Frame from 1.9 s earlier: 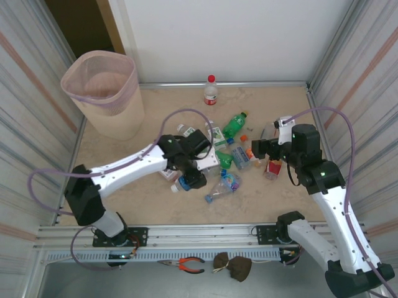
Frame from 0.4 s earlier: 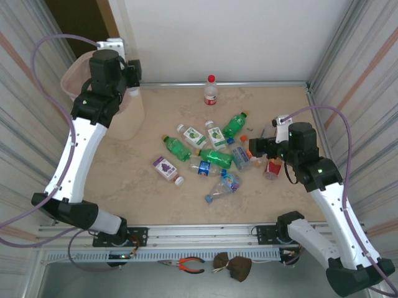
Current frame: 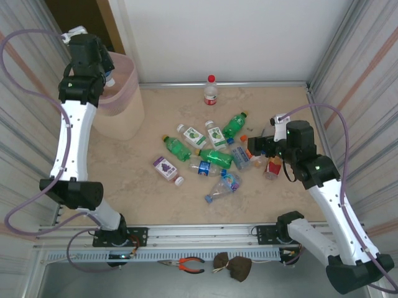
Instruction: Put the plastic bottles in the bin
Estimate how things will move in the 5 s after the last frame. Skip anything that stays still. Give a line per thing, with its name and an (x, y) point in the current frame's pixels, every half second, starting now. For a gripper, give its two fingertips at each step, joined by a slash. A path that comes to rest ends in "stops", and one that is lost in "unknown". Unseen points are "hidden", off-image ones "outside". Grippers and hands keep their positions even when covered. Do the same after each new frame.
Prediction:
blue-label bottle with white cap: (103, 67) (101, 78) hidden hidden hidden hidden hidden hidden hidden hidden hidden
robot's left gripper: (86, 58)/(99, 53) (85, 78)/(95, 70) (95, 100)/(102, 92) (101, 115)/(107, 104) (101, 113)/(109, 98) (100, 91)/(111, 75) (109, 84)/(127, 75) (128, 110)/(151, 111) (117, 121)/(140, 123) (118, 125)/(140, 127) (122, 125)/(143, 127)
robot's right gripper: (252, 139)/(275, 135) (251, 139)/(275, 135) (251, 138)/(275, 133) (251, 137)/(275, 133) (252, 137)/(276, 133) (255, 138)/(279, 137) (274, 143)/(294, 154) (270, 158)/(287, 168) (264, 163)/(282, 171) (265, 169)/(280, 176) (266, 168)/(277, 174)

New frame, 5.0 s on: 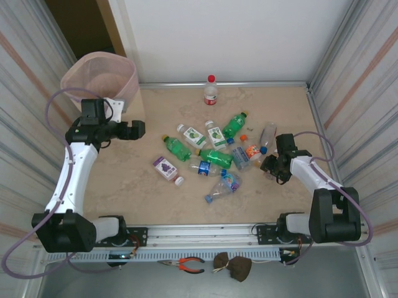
red-and-gold-label bottle: (274, 166) (277, 163) (262, 152) (245, 141) (229, 130) (223, 132) (218, 126) (191, 106) (135, 85) (114, 72) (118, 77)
robot's left gripper: (122, 125)/(143, 127) (131, 122)/(150, 125) (154, 111)/(170, 119) (193, 110)/(199, 134) (220, 114)/(219, 143) (229, 123)/(227, 144) (229, 124)/(227, 143) (190, 89)/(200, 101) (128, 77)/(141, 82) (104, 63)/(118, 66) (113, 73)/(126, 77)
robot's right gripper: (265, 168)/(278, 175) (270, 167)/(282, 174) (257, 143)/(269, 144) (233, 139)/(241, 130) (227, 146)/(231, 131) (224, 151)/(227, 135) (223, 155)/(230, 129) (235, 153)/(249, 127) (232, 151)/(247, 128) stops

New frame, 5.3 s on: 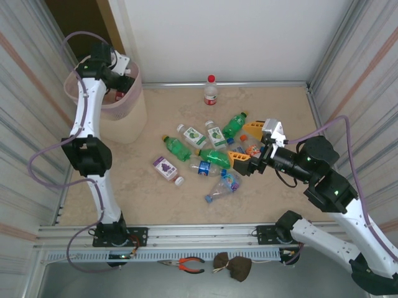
red-and-gold-label bottle: (124, 84) (126, 85) (126, 92) hidden hidden hidden hidden hidden hidden hidden hidden
clear bottle with blue cap: (267, 137) (267, 137) hidden hidden (267, 137) (267, 137) (267, 137) (267, 136) (265, 136) (263, 130) (260, 121)
bin with pink liner: (108, 98) (114, 101) stops
robot's left gripper: (121, 83)/(132, 87) (132, 93)/(142, 92) (134, 104)/(145, 103) (127, 93)/(143, 93) (121, 82)/(138, 82) (122, 80)/(139, 82) (152, 96)/(168, 104) (163, 102)/(179, 112) (166, 104)/(181, 114) (166, 104)/(182, 114) (170, 100)/(185, 110)
robot's right gripper: (229, 151)/(243, 128) (228, 152)/(242, 129) (227, 152)/(241, 130) (225, 143)/(242, 125) (245, 124)/(264, 122) (263, 124)/(279, 131) (264, 135)/(281, 142) (257, 134)/(274, 140) (257, 138)/(270, 142) (259, 137)/(271, 141) (265, 124)/(277, 129)

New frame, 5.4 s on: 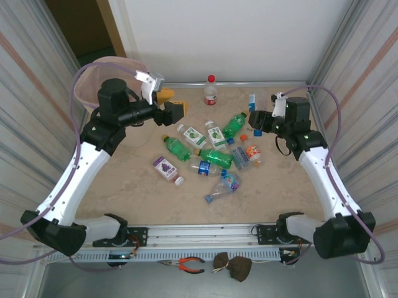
clear bottle with blue cap: (257, 114) (231, 108) (218, 118) (216, 121) (214, 123) (214, 124) (207, 112) (177, 91) (129, 72) (115, 76) hidden
robot's left gripper: (175, 94)/(188, 105) (191, 94)/(199, 115) (208, 99)/(211, 128) (223, 108)/(222, 135) (224, 116)/(221, 138) (223, 119)/(221, 136) (221, 113)/(221, 131) (175, 75)/(184, 84) (122, 64)/(135, 68) (113, 69)/(125, 75) (104, 87)/(116, 92)
robot's right gripper: (251, 116)/(262, 117) (229, 120)/(237, 111) (218, 134)/(222, 117) (216, 139)/(219, 121) (215, 142)/(217, 123) (215, 142)/(217, 123) (218, 146)/(225, 117) (231, 143)/(244, 114) (226, 141)/(239, 114) (223, 140)/(237, 113) (221, 139)/(234, 113)

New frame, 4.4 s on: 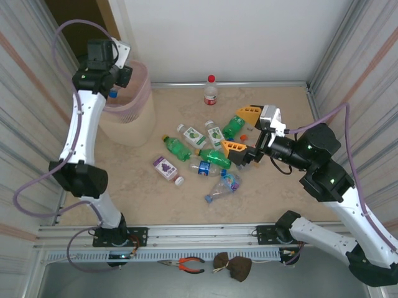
robot's left gripper: (113, 66)/(126, 72) (105, 84)/(116, 90) (110, 103)/(121, 108) (115, 106)/(128, 110) (112, 94)/(128, 99) (111, 82)/(128, 85) (122, 79)/(137, 80) (139, 85)/(152, 89) (161, 101)/(173, 106) (164, 103)/(176, 108) (164, 104)/(176, 109)
robot's right gripper: (223, 140)/(237, 113) (221, 139)/(234, 113) (221, 139)/(235, 112) (221, 139)/(235, 112) (226, 137)/(241, 111) (227, 134)/(244, 113) (232, 127)/(252, 116) (244, 136)/(265, 133) (252, 147)/(269, 148) (250, 155)/(266, 157) (251, 155)/(266, 156)

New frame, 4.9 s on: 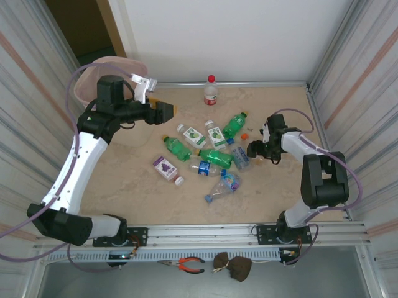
orange-label bottle with orange cap: (252, 150) (256, 146) (257, 142) (255, 128) (244, 114) (232, 109) (224, 115) (222, 117) (222, 117) (204, 99) (191, 85)
robot's left gripper: (164, 104)/(176, 109) (164, 104)/(176, 109) (164, 103)/(176, 109) (167, 100)/(178, 106) (183, 97)/(192, 109) (208, 98)/(213, 120) (228, 102)/(229, 126) (232, 108)/(231, 127) (232, 109)/(231, 127) (223, 99)/(228, 115) (159, 68)/(171, 77)
robot's right gripper: (250, 154)/(266, 156) (251, 155)/(265, 156) (253, 153)/(265, 155) (251, 138)/(264, 139) (239, 120)/(251, 117) (224, 124)/(232, 113) (216, 134)/(221, 119) (217, 134)/(223, 118) (218, 138)/(226, 116) (230, 143)/(241, 118) (228, 141)/(241, 117)

